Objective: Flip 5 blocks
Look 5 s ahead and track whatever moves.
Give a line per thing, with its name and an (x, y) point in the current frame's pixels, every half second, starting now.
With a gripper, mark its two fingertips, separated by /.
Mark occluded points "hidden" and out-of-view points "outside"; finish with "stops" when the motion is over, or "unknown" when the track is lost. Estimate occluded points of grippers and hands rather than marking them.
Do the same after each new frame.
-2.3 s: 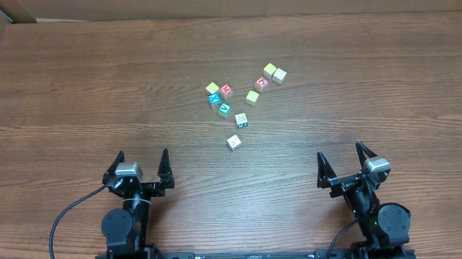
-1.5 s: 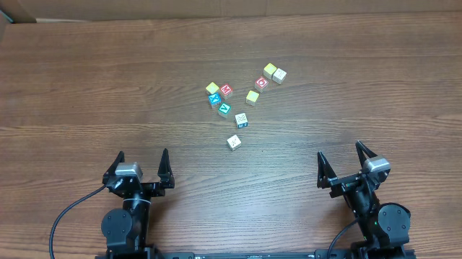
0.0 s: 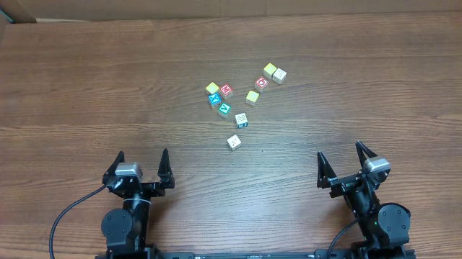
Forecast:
robot's left gripper: (119, 155)/(156, 151) (119, 155)/(156, 151) (119, 155)/(156, 151) (135, 157)/(170, 158) (139, 135)/(173, 131) (169, 132)/(201, 127) (199, 141)/(224, 137) (226, 147)/(243, 139) (228, 145)/(239, 138) (229, 144)/(235, 140) (223, 147)/(233, 141)
robot's right gripper: (320, 153)/(355, 143) (320, 153)/(355, 143) (320, 153)/(355, 143) (314, 157)/(345, 145) (298, 135)/(326, 125) (284, 140)/(310, 153) (285, 136)/(312, 147) (303, 136)/(336, 149) (312, 146)/(347, 158) (313, 152)/(349, 164) (313, 156)/(350, 168)

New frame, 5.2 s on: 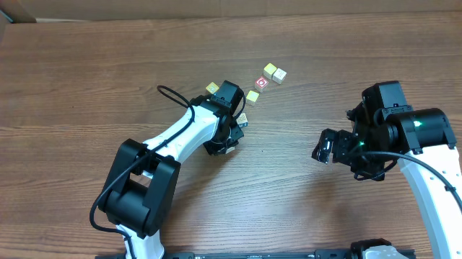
white picture block: (229, 147) (228, 148) (228, 149) (227, 150) (227, 150) (227, 152) hidden hidden (243, 183) stops
robot's left gripper: (228, 146)/(230, 145) (221, 148)/(231, 143) (210, 150)/(232, 143) (222, 154)/(238, 148) (226, 152)/(234, 150) (223, 157)/(230, 155) (234, 179)/(243, 179) (238, 184)/(251, 184) (235, 139)/(256, 134) (237, 124)/(257, 118) (232, 122)/(248, 116)

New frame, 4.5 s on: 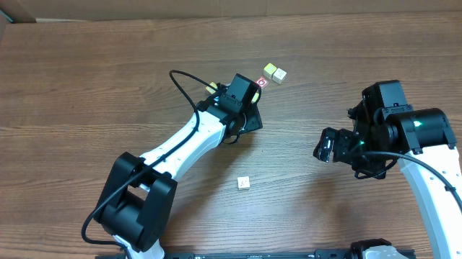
white block with blue side: hidden hidden (241, 120) hidden hidden (224, 144) (218, 165) (212, 187) hidden hidden hidden
robot's left gripper: (237, 124)/(257, 118) (232, 122)/(248, 116) (233, 118)/(247, 112) (234, 120)/(246, 116) (240, 121)/(244, 119) (227, 138)/(231, 136) (216, 161)/(220, 160) (210, 184)/(213, 183) (223, 186)/(227, 185) (224, 182)/(232, 180) (222, 182)/(233, 179)

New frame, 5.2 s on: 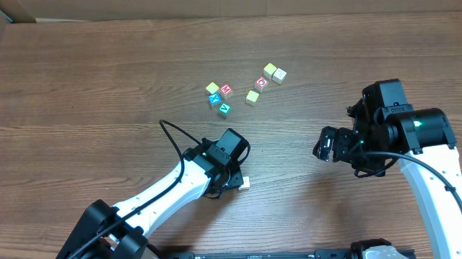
robot's left gripper: (223, 182)/(233, 179) (217, 170)/(218, 170) (223, 169)/(223, 169) (223, 173)/(223, 172) (225, 173)/(225, 173) (227, 172)/(228, 172) (229, 172)/(229, 172) (232, 173)/(232, 173) (223, 169)/(223, 169) (205, 180)/(205, 180) (214, 179)/(214, 179)

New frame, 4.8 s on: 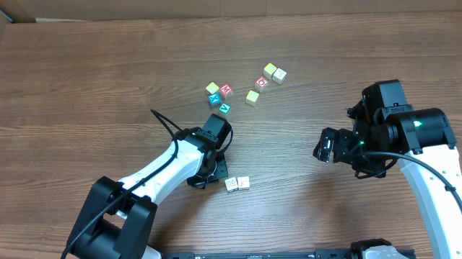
green letter block: (224, 110) (224, 110) (224, 110) (224, 110) (224, 110) (224, 110) (224, 110) (224, 110) hidden hidden (219, 122)
robot's left gripper: (212, 178)/(212, 178) (219, 182)/(219, 182) (222, 179)/(222, 179) (223, 179)/(223, 179) (217, 169)/(220, 168) (217, 110)/(236, 105) (219, 116)/(239, 112) (213, 110)/(234, 107) (222, 112)/(236, 112) (226, 113)/(231, 113) (221, 123)/(226, 123)

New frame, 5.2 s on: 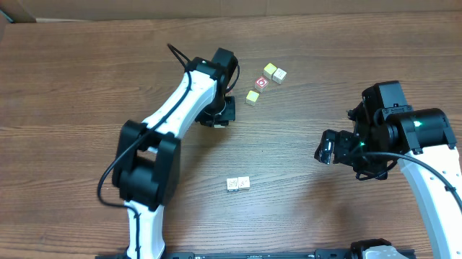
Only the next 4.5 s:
green letter block: (219, 122) hidden hidden hidden hidden hidden hidden hidden hidden (218, 184)
robot's left gripper: (218, 124)/(223, 124) (213, 142)/(218, 142) (210, 177)/(215, 176) (215, 185)/(219, 184) (215, 187)/(220, 186) (212, 187)/(223, 185) (213, 184)/(224, 181) (204, 185)/(204, 185) (204, 163)/(204, 163) (212, 171)/(212, 171)
robot's right gripper: (316, 156)/(353, 168) (316, 157)/(353, 168) (316, 157)/(353, 168) (316, 157)/(353, 168) (317, 158)/(354, 169) (317, 158)/(354, 170) (317, 159)/(354, 170) (317, 159)/(354, 170) (309, 168)/(346, 177) (304, 167)/(340, 175)

